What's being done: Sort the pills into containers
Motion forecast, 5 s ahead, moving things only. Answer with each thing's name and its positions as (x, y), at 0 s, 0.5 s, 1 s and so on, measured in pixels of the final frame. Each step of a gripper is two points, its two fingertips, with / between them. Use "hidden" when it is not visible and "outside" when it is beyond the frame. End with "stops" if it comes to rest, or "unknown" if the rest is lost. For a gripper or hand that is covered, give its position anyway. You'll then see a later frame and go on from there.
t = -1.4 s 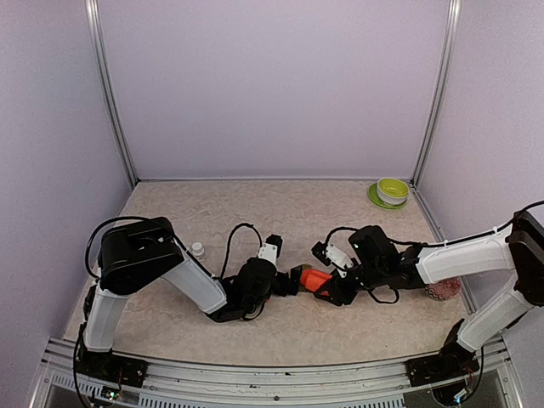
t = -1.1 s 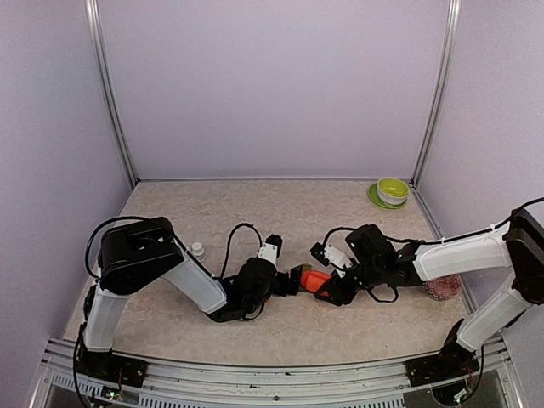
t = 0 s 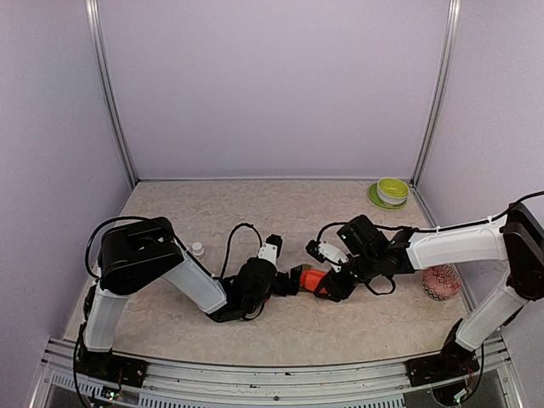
red pill bottle: (318, 281) (318, 282) (317, 281) (316, 280) (315, 280) (315, 279) (315, 279) (317, 281) (318, 282) (323, 280) (336, 272)
robot's right gripper: (316, 293)/(327, 281) (318, 293)/(328, 282) (317, 292)/(327, 281) (316, 291)/(326, 280) (316, 291)/(326, 279) (316, 290)/(326, 279) (314, 290)/(324, 279) (316, 292)/(326, 280) (317, 294)/(327, 282) (318, 292)/(328, 280) (326, 286)/(335, 273)

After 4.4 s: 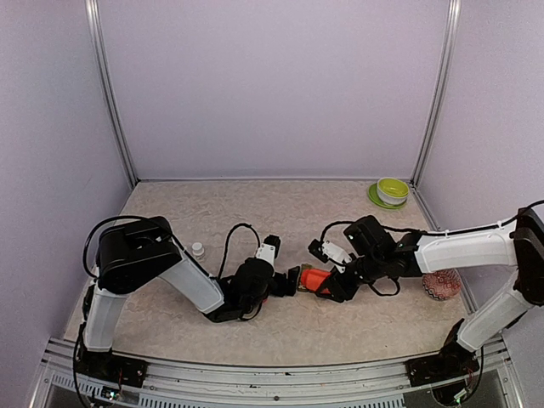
red pill bottle: (320, 281) (333, 274) (346, 267) (380, 255) (386, 254) (381, 257) (380, 257) (379, 257) (370, 264) (361, 270) (354, 274)
red bottle cap: (257, 296) (256, 296) (255, 297) (255, 297) (255, 297) (255, 297) hidden hidden (264, 286) (280, 270) (301, 256)
robot's left gripper: (267, 261)/(298, 269) (265, 264)/(296, 273) (268, 257)/(299, 267) (265, 247)/(297, 257) (235, 259)/(268, 271) (231, 282)/(261, 297) (239, 288)/(264, 304) (248, 292)/(265, 302) (252, 290)/(267, 300) (275, 263)/(289, 274) (300, 250)/(310, 260)
robot's right gripper: (318, 292)/(327, 280) (324, 288)/(333, 275) (336, 278)/(346, 263) (369, 266)/(379, 246) (375, 262)/(385, 241) (368, 268)/(378, 248) (367, 269)/(377, 249) (366, 269)/(376, 250) (359, 277)/(367, 257) (351, 283)/(357, 261) (344, 291)/(348, 267)

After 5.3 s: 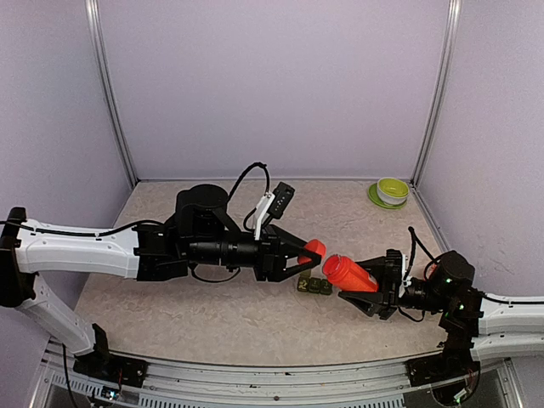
red pill bottle: (350, 275) (351, 275) (351, 272) (351, 267) (350, 264) (352, 268) (351, 263) (341, 262) (334, 261) (328, 263) (321, 271)
red bottle cap: (311, 252) (326, 259) (330, 258) (331, 253) (332, 251) (333, 253) (333, 249) (322, 249) (316, 247) (310, 250) (302, 259)
robot's left gripper: (310, 249)/(319, 259) (324, 255)/(332, 264) (330, 257)/(339, 264) (328, 253)/(340, 255) (329, 250)/(340, 254) (334, 266)/(342, 281) (317, 246)/(331, 267) (312, 241)/(329, 257) (310, 241)/(328, 257) (312, 243)/(329, 258) (312, 245)/(330, 260)
robot's right gripper: (340, 292)/(344, 268) (340, 291)/(345, 267) (340, 288)/(346, 265) (338, 279)/(347, 257) (338, 277)/(349, 255) (339, 285)/(346, 262) (339, 280)/(346, 259) (328, 279)/(336, 259) (326, 280)/(334, 259) (316, 279)/(325, 259) (307, 286)/(315, 266)

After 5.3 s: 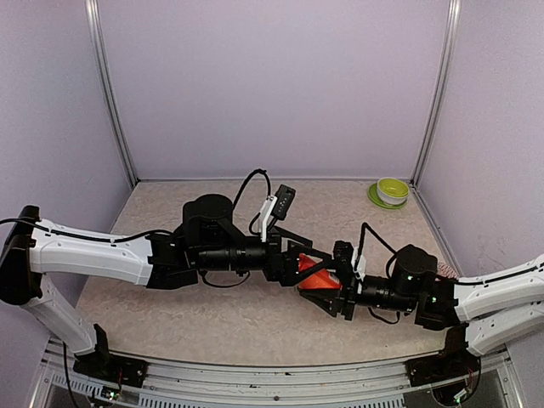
red pill bottle: (317, 275) (324, 261) (331, 255) (321, 269) (315, 275) (323, 265) (321, 266) (319, 271) (327, 272) stops
red bottle cap: (298, 263) (305, 247) (313, 241) (301, 256) (296, 262) (304, 251) (301, 254) (299, 260) (305, 261) stops
robot's left gripper: (312, 245)/(331, 260) (307, 237)/(325, 251) (309, 241)/(326, 255) (310, 243)/(327, 257) (311, 242)/(327, 256) (311, 244)/(327, 258) (308, 246)/(325, 258) (302, 246)/(319, 257) (300, 257)/(314, 265) (302, 260)/(313, 268) (304, 263)/(312, 268)
robot's right gripper: (301, 290)/(309, 269) (308, 282)/(315, 261) (318, 271)/(328, 251) (307, 283)/(316, 263) (300, 293)/(307, 272) (314, 274)/(324, 254) (302, 286)/(311, 265) (312, 284)/(320, 262) (319, 288)/(327, 265) stops

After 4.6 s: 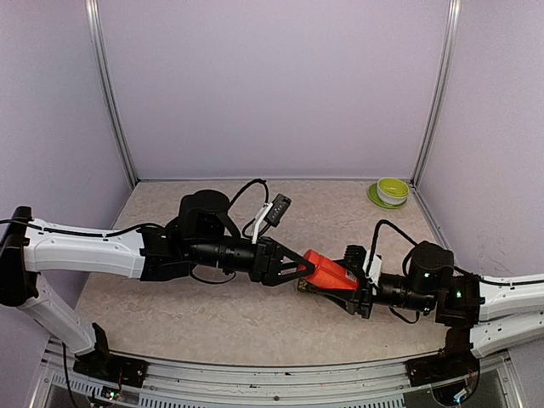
red pill bottle: (331, 275) (329, 275) (327, 283) (323, 295) (321, 301) (303, 284) (279, 261) (259, 250) (240, 243) (231, 245) (223, 248)
red bottle cap: (308, 263) (307, 263) (304, 270) (301, 281) (299, 287) (283, 272) (261, 250) (246, 240) (233, 233) (227, 235) (220, 238)
robot's left gripper: (303, 261)/(313, 268) (304, 263)/(312, 268) (305, 266)/(308, 277) (303, 276)/(302, 293) (300, 281)/(298, 301) (296, 274)/(297, 293) (261, 248)/(271, 260) (240, 236)/(254, 246) (225, 230)/(240, 240) (217, 232)/(232, 243) (212, 235)/(226, 246)
robot's right gripper: (319, 290)/(327, 267) (317, 290)/(325, 268) (316, 298)/(321, 277) (315, 309)/(316, 292) (313, 315)/(313, 299) (315, 309)/(325, 283) (330, 289)/(350, 264) (334, 290)/(356, 267) (334, 294)/(356, 271) (330, 296)/(353, 273) (325, 301)/(347, 278)

